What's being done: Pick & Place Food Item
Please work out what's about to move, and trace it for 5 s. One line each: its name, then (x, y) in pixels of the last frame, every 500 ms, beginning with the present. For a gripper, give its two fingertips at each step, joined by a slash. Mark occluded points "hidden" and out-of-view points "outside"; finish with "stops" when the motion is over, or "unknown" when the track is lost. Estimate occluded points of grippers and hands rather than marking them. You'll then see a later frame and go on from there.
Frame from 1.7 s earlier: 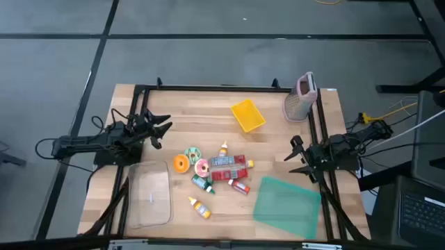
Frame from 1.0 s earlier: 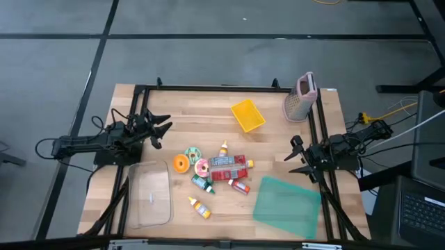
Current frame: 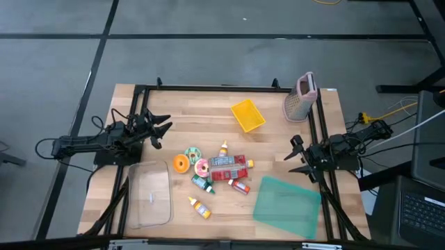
robot's left gripper: (171, 116)/(173, 122) (171, 116)/(173, 122) (170, 115)/(172, 120) (171, 118)/(173, 124) (175, 125)/(175, 132) (172, 123)/(172, 131) (188, 119)/(190, 126) (202, 126)/(204, 132) (207, 123)/(208, 129) stops
robot's right gripper: (288, 171)/(283, 160) (286, 160)/(283, 148) (284, 144)/(285, 133) (285, 132)/(288, 124) (285, 136)/(286, 127) (285, 136)/(286, 128) (273, 127)/(276, 119) (251, 129)/(256, 121) (246, 144)/(250, 137) (245, 156)/(249, 149) (244, 158)/(248, 153)

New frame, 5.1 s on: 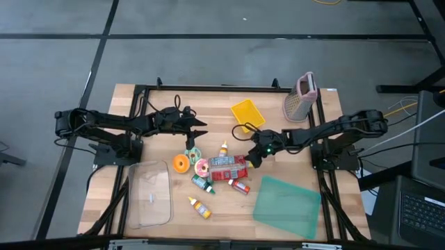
red snack packet: (228, 167) (226, 164) (224, 161) (228, 160) (243, 162) (257, 164) (278, 186) (291, 199) (302, 209) (304, 211) (294, 203)
robot's right gripper: (243, 159)/(247, 154) (239, 162)/(243, 158) (239, 155)/(239, 155) (227, 149)/(227, 149) (238, 153)/(238, 153) (256, 160)/(256, 160) (281, 182)/(281, 182) (307, 202)/(307, 202) (303, 207)/(303, 207) (305, 206)/(305, 206) (302, 198)/(302, 198)

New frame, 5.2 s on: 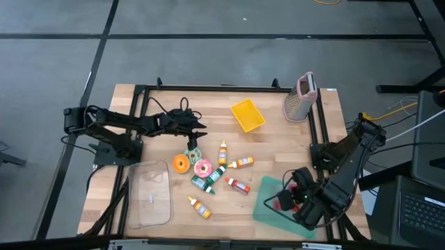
red snack packet: (289, 199) (275, 190) (273, 190) (271, 194) (268, 198) stops
green plastic tray: (287, 207) (286, 206) (284, 204) (280, 202) (276, 199) stops
robot's left gripper: (207, 128)/(208, 133) (207, 128)/(208, 134) (207, 128)/(208, 134) (207, 128)/(208, 134) (207, 128)/(208, 134) (213, 121)/(214, 127) (211, 106)/(214, 112) (212, 108)/(214, 115) stops
robot's right gripper: (294, 192)/(294, 192) (274, 184)/(274, 184) (269, 184)/(269, 184) (278, 197)/(278, 197) (282, 194)/(289, 192) (269, 164)/(278, 158) (259, 124)/(268, 120) (261, 118)/(270, 115) (258, 115)/(267, 113) (255, 128)/(260, 126) (255, 118)/(260, 116)

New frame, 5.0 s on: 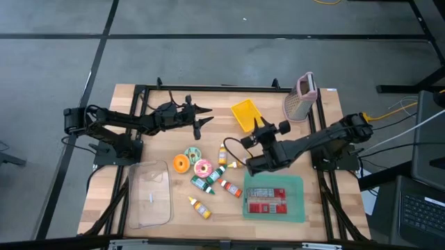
robot's right gripper: (255, 118)/(260, 116) (251, 122)/(256, 120) (246, 121)/(250, 120) (190, 154)/(192, 148) (191, 139)/(193, 133) (228, 131)/(233, 127) (232, 123)/(238, 120) (186, 152)/(187, 147) (202, 130)/(204, 126) (201, 132)/(203, 128) (204, 135)/(205, 131)

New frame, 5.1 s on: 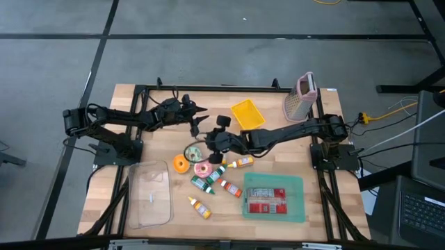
pink donut: (203, 168) (203, 168) (203, 168) (203, 168) (203, 168) (203, 168) (203, 168) (203, 168) (205, 163) (218, 134) (243, 110)
robot's left gripper: (208, 110)/(209, 116) (208, 111)/(209, 117) (208, 116)/(209, 122) (206, 120)/(208, 126) (199, 114)/(201, 120) stops
robot's right gripper: (205, 137)/(206, 133) (211, 157)/(211, 153) (218, 161)/(218, 156) (207, 166)/(207, 158) (205, 167)/(206, 160) (205, 165)/(205, 158) (205, 165)/(206, 158) (205, 163)/(206, 161) (205, 160)/(205, 159) (225, 129)/(225, 129) (250, 105)/(250, 105)

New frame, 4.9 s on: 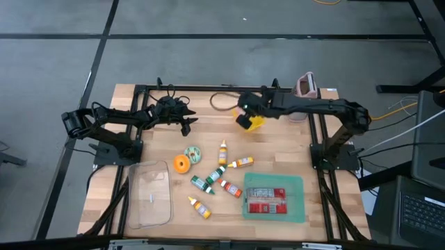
green donut: (193, 155) (193, 155) (193, 155) (193, 155) (193, 155) (193, 155) (193, 155) (193, 155) (193, 155) (196, 150) (207, 135)
robot's left gripper: (196, 113)/(198, 119) (196, 114)/(198, 120) (196, 114)/(198, 120) (196, 114)/(198, 120) (196, 114)/(198, 120) (198, 129)/(198, 135) (190, 136)/(189, 142) (193, 142)/(192, 149) (195, 147)/(194, 153) (198, 146)/(197, 148) (213, 124)/(213, 125)
robot's right gripper: (248, 106)/(248, 106) (251, 108)/(251, 108) (249, 112)/(249, 112) (246, 115)/(251, 110) (234, 113)/(238, 108) (227, 126)/(231, 119) (227, 126)/(231, 119) (227, 129)/(230, 122) (227, 130)/(230, 123) (226, 130)/(230, 123) (225, 127)/(228, 119)

